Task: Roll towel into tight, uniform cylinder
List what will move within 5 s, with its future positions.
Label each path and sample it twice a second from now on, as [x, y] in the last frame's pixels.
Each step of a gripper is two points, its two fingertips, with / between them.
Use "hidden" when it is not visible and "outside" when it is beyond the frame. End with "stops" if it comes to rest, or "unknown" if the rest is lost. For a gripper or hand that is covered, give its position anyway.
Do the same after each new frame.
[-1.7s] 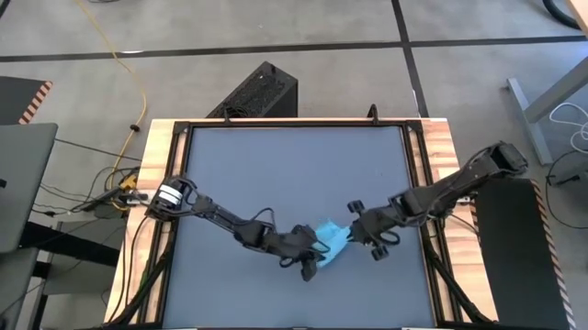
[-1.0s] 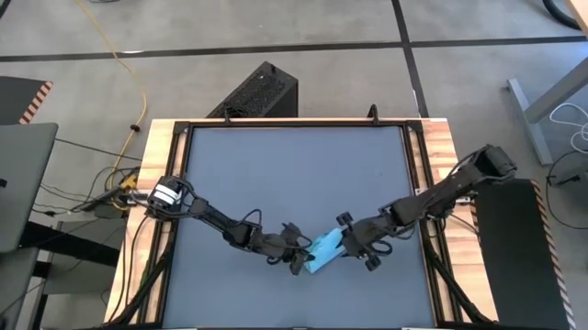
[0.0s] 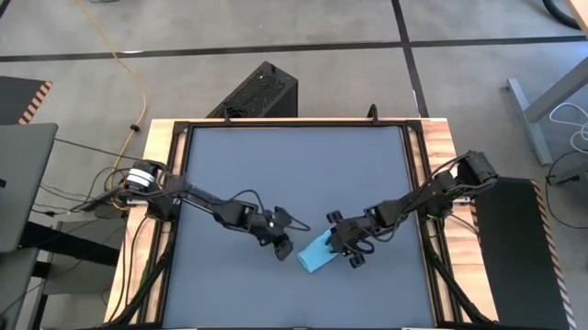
light blue towel: [322, 250] [322, 250] [322, 250] [322, 250] [322, 250] [321, 250] [283, 239] [246, 230] [215, 228] [218, 229] [220, 230]
robot's left gripper: [289, 240]/[293, 244] [312, 226]/[314, 231] [327, 230]/[330, 236] [332, 229]/[336, 237] [330, 228]/[337, 245] [318, 239]/[328, 253] [297, 238]/[300, 241] [256, 228]/[257, 228] [214, 224]/[215, 224] [217, 225]/[227, 226] [214, 222]/[226, 224]
robot's right gripper: [330, 252]/[326, 244] [332, 247]/[329, 238] [361, 240]/[359, 232] [367, 238]/[366, 230] [369, 236]/[368, 228] [369, 235]/[368, 228] [367, 232]/[366, 224] [367, 232]/[366, 225] [364, 233]/[364, 225] [360, 231]/[360, 223] [358, 230]/[358, 222]

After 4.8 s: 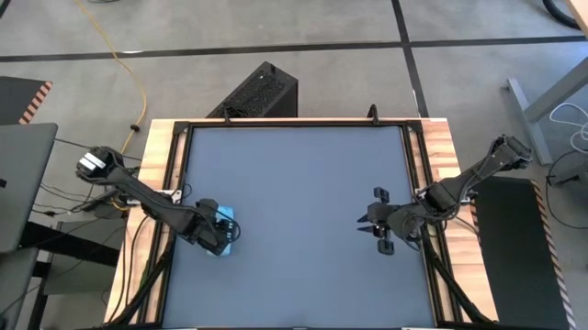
robot's left gripper: [214, 224]/[226, 226] [216, 214]/[227, 217] [248, 189]/[255, 195] [243, 155]/[244, 155] [239, 163]/[239, 163] [241, 174]/[241, 174] [239, 185]/[239, 185] [234, 185]/[234, 185] stops
robot's right gripper: [359, 229]/[358, 222] [357, 230]/[357, 222] [359, 213]/[359, 212] [368, 185]/[368, 185] [368, 173]/[368, 173] [368, 170]/[368, 170] [374, 173]/[374, 173] [375, 166]/[375, 166] stops

